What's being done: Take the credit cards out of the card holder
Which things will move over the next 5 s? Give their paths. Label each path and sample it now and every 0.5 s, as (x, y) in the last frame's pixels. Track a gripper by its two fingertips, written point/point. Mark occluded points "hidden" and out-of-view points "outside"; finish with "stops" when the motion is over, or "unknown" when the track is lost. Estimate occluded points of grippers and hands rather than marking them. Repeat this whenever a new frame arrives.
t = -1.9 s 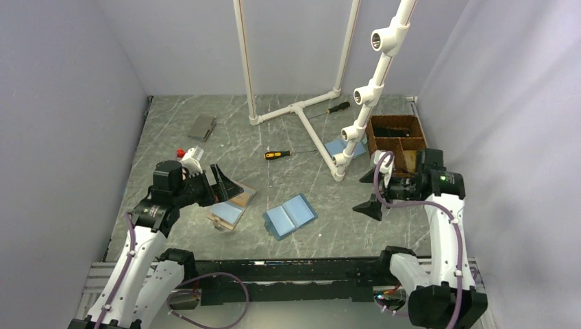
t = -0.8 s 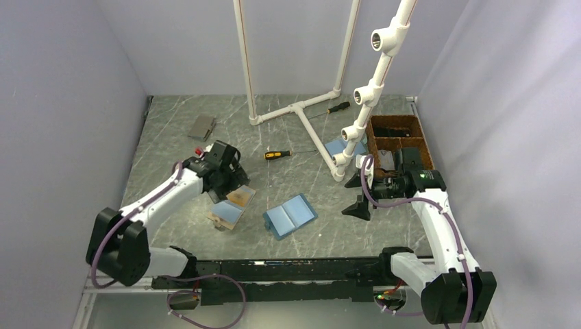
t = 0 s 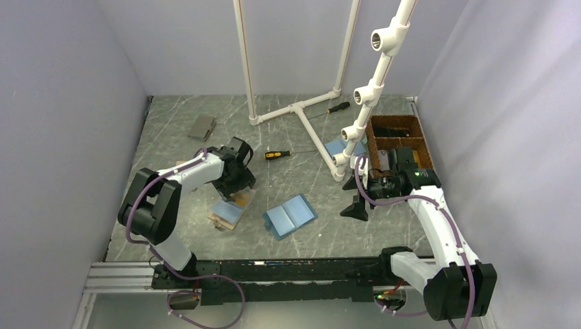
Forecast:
tan card holder: (231, 206) (235, 204) (244, 198) (253, 193) (261, 188) stops
gold credit card: (241, 195) (243, 195) (252, 190) (261, 186) (269, 183) stops
robot's left gripper: (233, 199)/(250, 188) (241, 195)/(252, 190) (266, 183)/(274, 181) (250, 181)/(270, 177) (241, 189)/(259, 182) (245, 184)/(261, 176) (253, 185)/(267, 178) stops
robot's right gripper: (340, 213)/(343, 189) (339, 216)/(340, 192) (336, 218)/(336, 194) (325, 225)/(323, 204) (298, 197)/(298, 195) (276, 176)/(276, 176) (278, 175)/(278, 175) (279, 175)/(279, 175) (279, 178)/(279, 178) stops

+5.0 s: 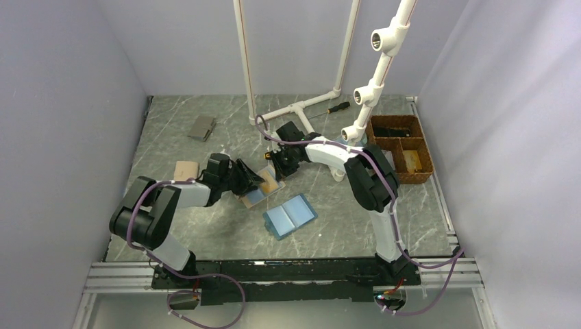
robot's left gripper: (257, 187)/(263, 180) (255, 185)/(262, 179) (257, 186)/(264, 180) (258, 186)/(263, 181) (258, 185)/(263, 181) (259, 186)/(264, 181) (260, 184)/(266, 180) (262, 183)/(263, 182) (259, 183)/(259, 183) (255, 188)/(255, 188) (254, 189)/(254, 189)
robot's right gripper: (277, 180)/(277, 180) (277, 179)/(277, 179) (277, 179)/(277, 179) (275, 181)/(275, 181) (275, 181)/(275, 181) (277, 179)/(277, 179) (274, 183)/(274, 183) (273, 184)/(273, 184) (275, 183)/(275, 182) (276, 186)/(277, 186) (273, 193)/(275, 190)

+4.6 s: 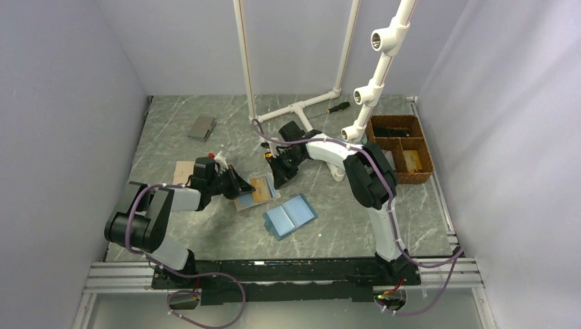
gold credit card: (260, 189) (260, 187) (260, 185) (261, 185) (261, 185) (262, 186) (262, 187) (260, 186) (254, 186) (245, 187) (245, 190)
robot's left gripper: (254, 189)/(254, 189) (253, 186)/(253, 186) (254, 184)/(254, 184) (256, 183)/(256, 183) (257, 185)/(257, 185) (257, 185)/(257, 185) (257, 186)/(257, 186) (254, 184)/(255, 185) (251, 186)/(251, 186) (241, 186)/(241, 186) (242, 190)/(242, 190)
robot's right gripper: (275, 188)/(276, 187) (274, 192)/(276, 188) (277, 188)/(280, 181) (273, 171)/(271, 158) (276, 178)/(271, 165) (274, 182)/(271, 176) (274, 182)/(274, 182) (275, 182)/(275, 182) (276, 183)/(276, 182) (274, 184)/(274, 182) (276, 178)/(278, 170)

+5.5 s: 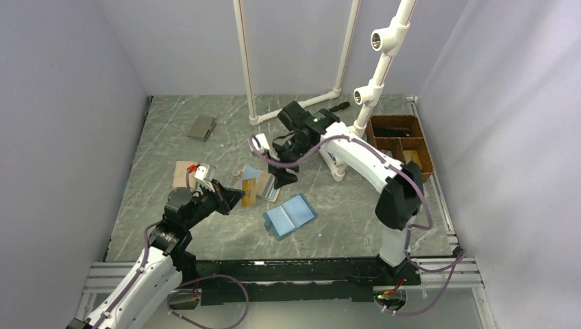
gold credit card: (249, 192) (260, 198) (265, 203) (289, 214) (334, 208) (371, 199) (409, 186) (420, 173) (424, 160) (417, 158) (416, 156)
robot's left gripper: (244, 192)/(244, 192) (256, 197)/(256, 197) (262, 202)/(262, 202) (243, 185)/(261, 194) (230, 169)/(253, 181) (221, 182)/(244, 194) stops
robot's right gripper: (275, 188)/(270, 174) (283, 197)/(276, 181) (272, 202)/(270, 197) (287, 208)/(287, 208) (341, 204)/(341, 204) (385, 204)/(385, 204) (418, 189)/(418, 189) (429, 169)/(429, 169) (430, 160)/(430, 160) (419, 157)/(419, 157) (420, 154)/(420, 154)

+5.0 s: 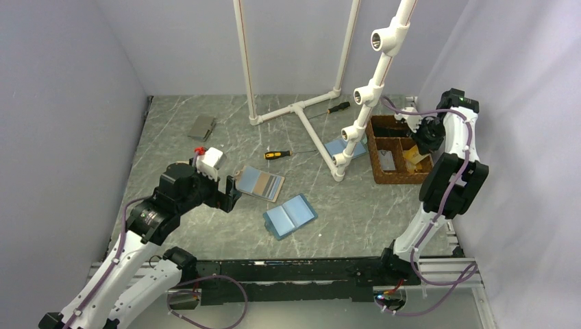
robot's left gripper: (217, 180)/(241, 192) (217, 180)/(241, 192) (217, 180)/(241, 192) (217, 180)/(240, 192) (217, 180)/(240, 192) (217, 180)/(241, 192) (219, 181)/(242, 193) (226, 185)/(248, 191) (231, 183)/(252, 185) (236, 182)/(257, 183) (240, 172)/(262, 173)
robot's right gripper: (421, 154)/(421, 154) (424, 154)/(424, 154) (420, 159)/(420, 159) (416, 159)/(417, 157) (420, 147)/(427, 141) (423, 145)/(431, 140) (403, 176)/(411, 170) (377, 196)/(389, 177) (343, 210)/(346, 184) (333, 210)/(332, 183) (334, 215)/(332, 187)

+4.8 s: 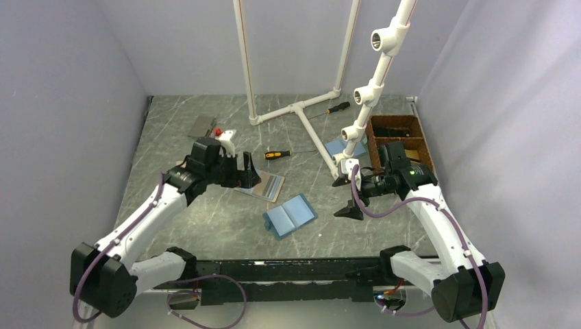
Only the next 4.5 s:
robot's left gripper: (238, 178)/(260, 179) (242, 174)/(264, 175) (251, 181)/(270, 185) (253, 185)/(273, 191) (255, 186)/(272, 191) (257, 187)/(270, 191) (255, 192)/(268, 192) (256, 196)/(266, 193) stops
robot's right gripper: (334, 214)/(333, 186) (332, 219)/(329, 192) (331, 222)/(327, 195) (330, 223)/(326, 197) (330, 223)/(326, 197) (329, 224)/(324, 198) (319, 232)/(313, 209) (292, 203)/(292, 203) (275, 190)/(275, 190) (266, 192)/(266, 192)

